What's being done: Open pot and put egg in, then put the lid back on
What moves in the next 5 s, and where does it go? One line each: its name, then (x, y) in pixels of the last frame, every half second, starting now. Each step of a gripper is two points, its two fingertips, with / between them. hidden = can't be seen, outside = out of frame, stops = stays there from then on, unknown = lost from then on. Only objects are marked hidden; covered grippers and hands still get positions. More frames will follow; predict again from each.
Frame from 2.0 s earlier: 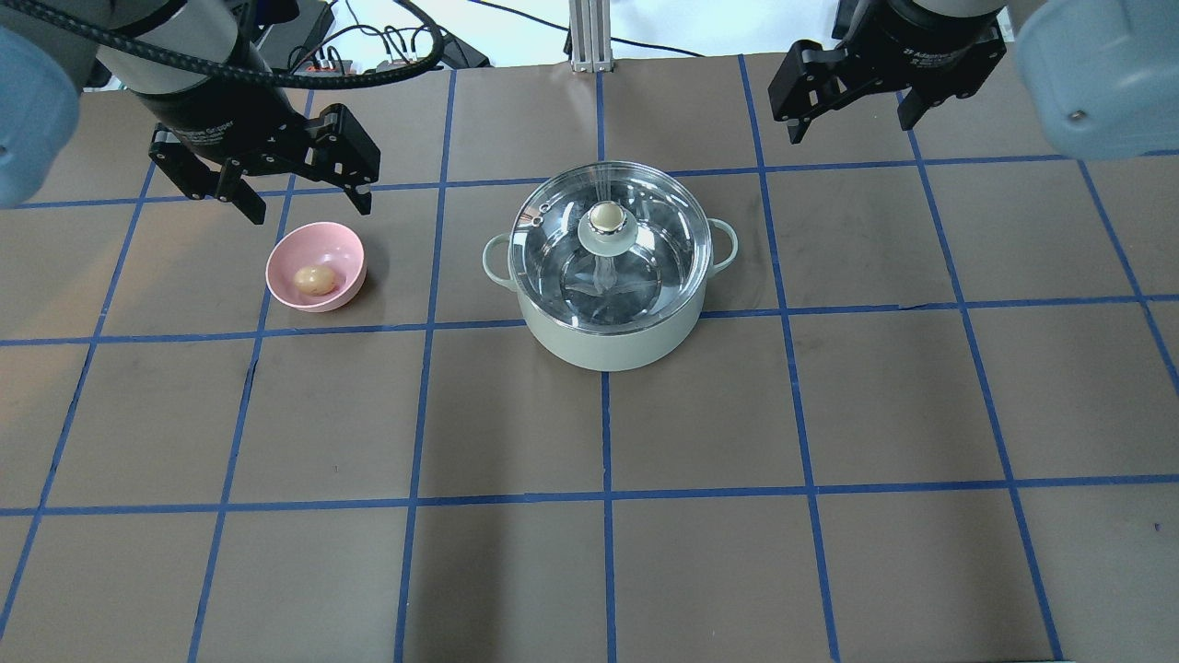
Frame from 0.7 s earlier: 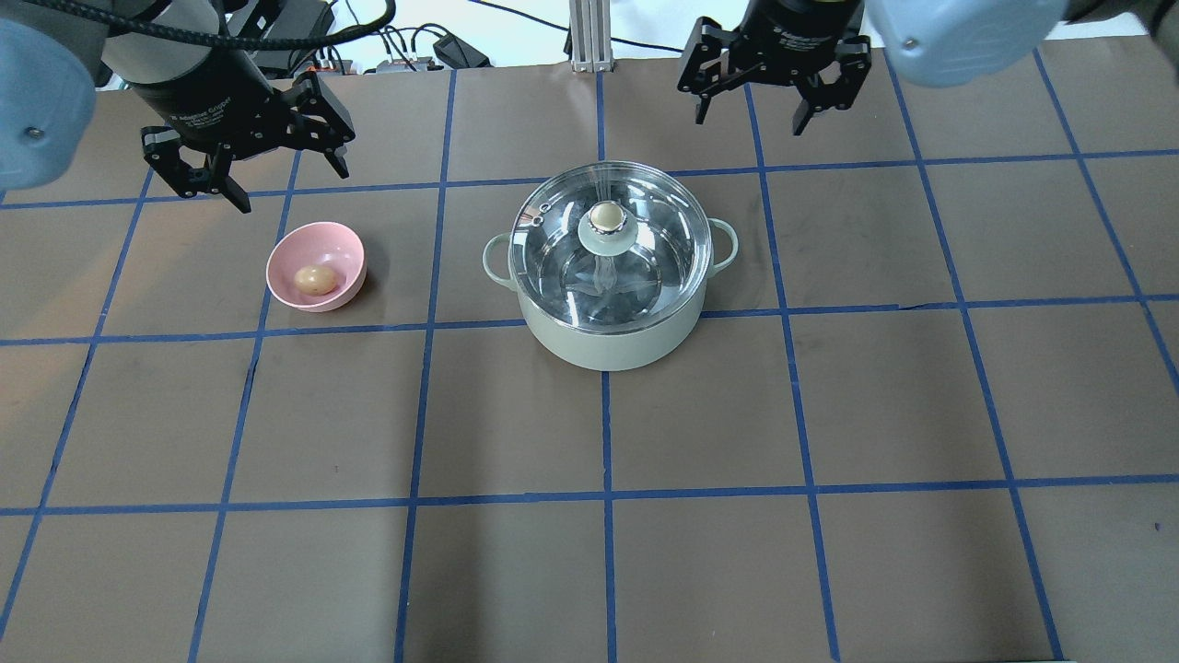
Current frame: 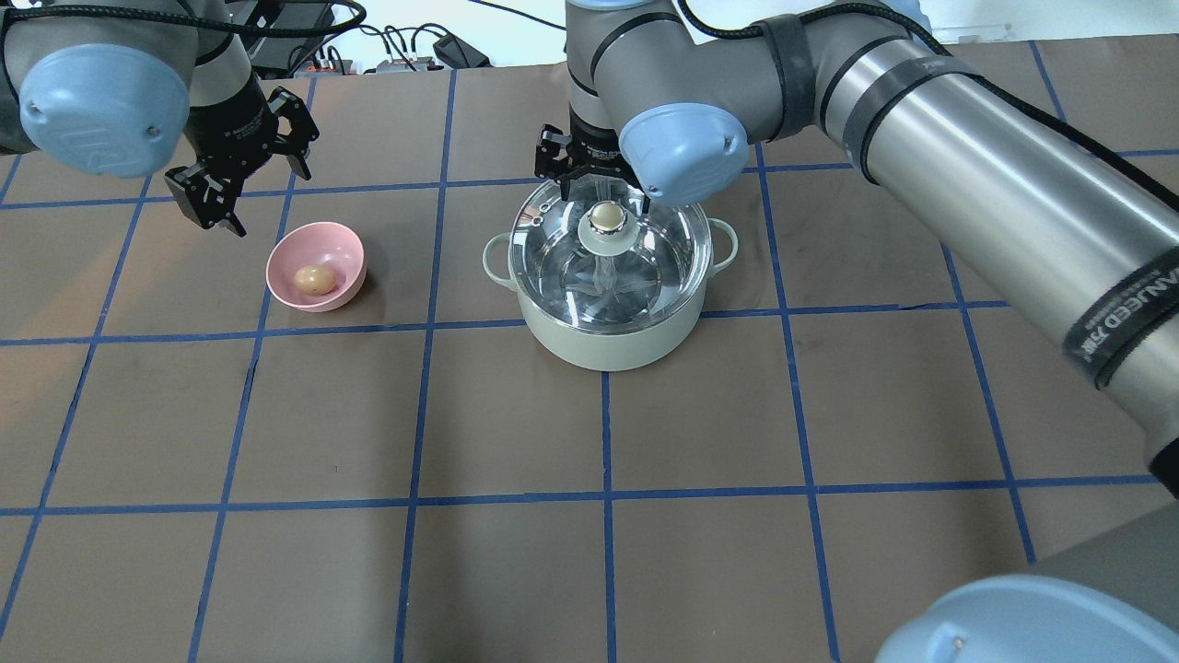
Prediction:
glass pot lid: (610, 247) (610, 247) (611, 248) (612, 246) (640, 220) (748, 178) (885, 154) (902, 167) (913, 175) (917, 184) (920, 195)
robot's left gripper: (242, 230)/(300, 178) (233, 249)/(281, 200) (247, 268)/(289, 219) (251, 267)/(292, 216) (266, 278)/(304, 229) (279, 273)/(310, 223) (287, 278)/(316, 232) (296, 280)/(319, 243) (302, 285)/(324, 249) stops
robot's right gripper: (561, 192)/(635, 207) (565, 213)/(634, 225) (576, 225)/(625, 232) (582, 229)/(622, 235) (589, 206)/(632, 210) (712, 154)/(759, 155) (856, 140)/(905, 136) (874, 155)/(921, 150) (884, 161)/(931, 154) (884, 167)/(931, 160) (889, 181)/(937, 175)

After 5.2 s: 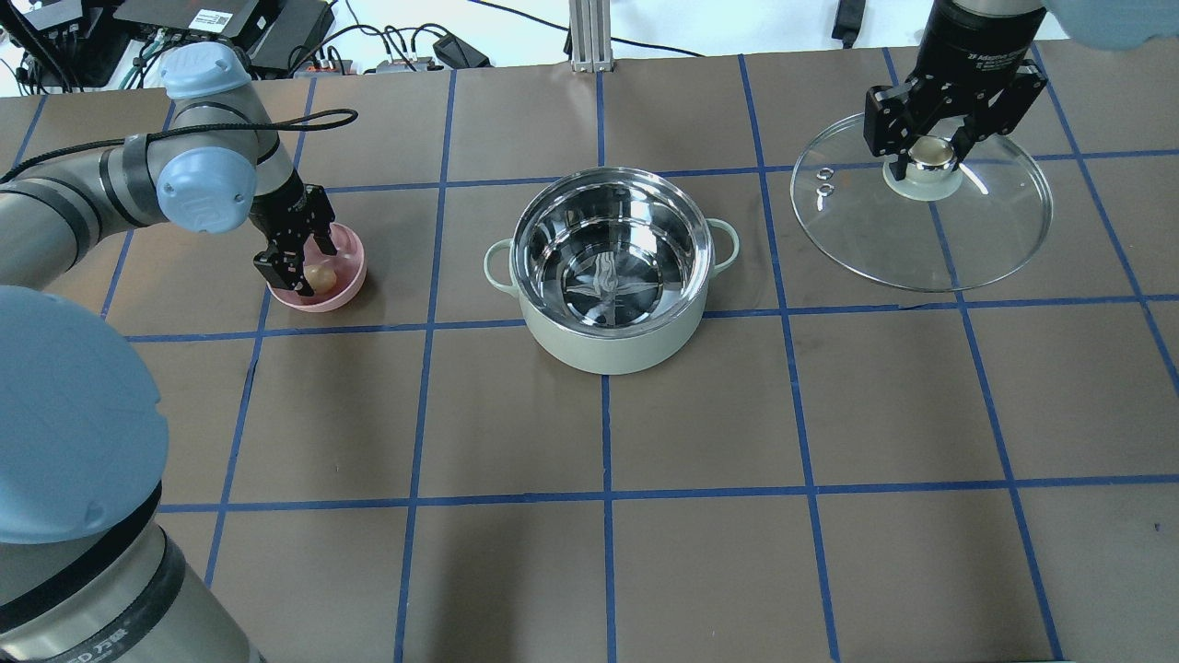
brown egg: (315, 280) (315, 280) (317, 277) (309, 267) (296, 248) (342, 219) (447, 210) (557, 222) (588, 254) (615, 280) (638, 303)
robot's left gripper: (309, 291)/(329, 254) (310, 294)/(331, 257) (315, 291)/(328, 267) (306, 284)/(320, 260) (287, 260)/(300, 235) (337, 235)/(344, 207) (457, 222)/(457, 191) (567, 238)/(561, 208) (609, 274)/(603, 246) (610, 276)/(604, 245) (583, 259)/(594, 191)

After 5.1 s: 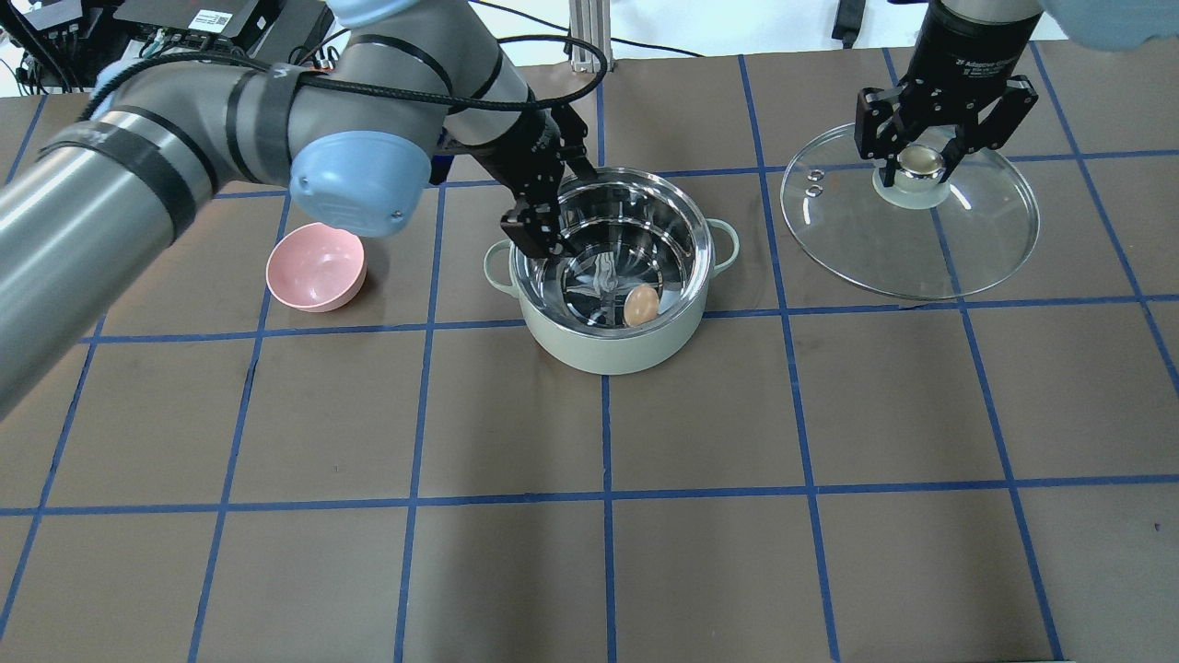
glass pot lid: (910, 210) (850, 184) (734, 182) (656, 202) (625, 227) (612, 241) stops
robot's left gripper: (571, 252)/(588, 182) (432, 181)/(492, 120) (312, 157)/(391, 134) (220, 181)/(303, 180) (201, 199)/(288, 192) (260, 206)/(347, 191) (274, 203)/(361, 192) (279, 205)/(366, 195) stops
robot's right gripper: (876, 192)/(925, 191) (844, 164)/(893, 167) (706, 154)/(751, 159) (620, 182)/(662, 190) (588, 202)/(628, 213) (582, 215)/(622, 225) (584, 224)/(624, 234) (587, 223)/(626, 232) (579, 213)/(640, 227) (683, 145)/(768, 143) (839, 120)/(935, 107)

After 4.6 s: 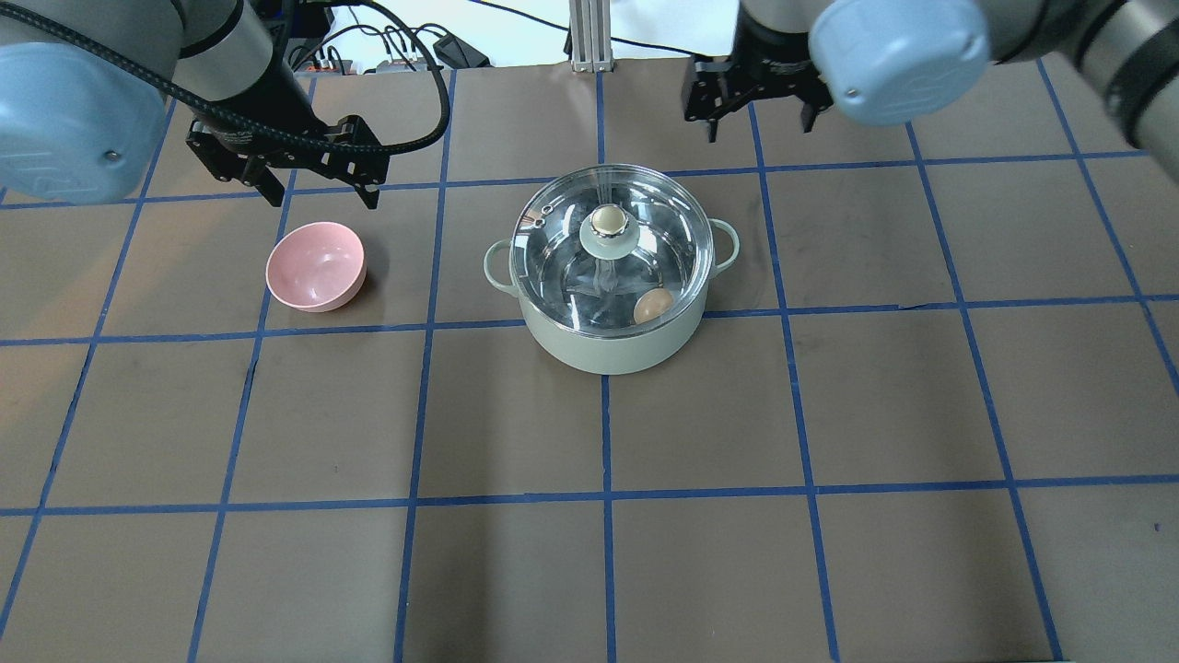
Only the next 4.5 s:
robot's right gripper: (714, 137)/(800, 132) (839, 121)/(936, 107) (790, 134)/(888, 119) (781, 138)/(878, 124) (771, 133)/(868, 124) stops

